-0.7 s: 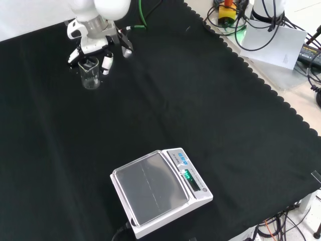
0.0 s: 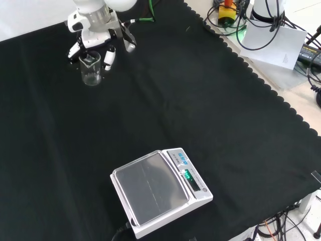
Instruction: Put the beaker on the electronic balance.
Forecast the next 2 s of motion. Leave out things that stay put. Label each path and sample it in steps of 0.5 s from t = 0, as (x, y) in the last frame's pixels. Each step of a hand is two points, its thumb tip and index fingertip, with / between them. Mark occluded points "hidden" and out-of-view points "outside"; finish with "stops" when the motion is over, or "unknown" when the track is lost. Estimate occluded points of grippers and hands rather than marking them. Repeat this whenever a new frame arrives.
clear glass beaker: (91, 68) (100, 96) (122, 122) (144, 147) (162, 167)
white robot hand: (103, 75)/(78, 66) (113, 101)/(86, 96) (135, 123)/(108, 125) (157, 145)/(130, 154) (175, 163)/(147, 178)

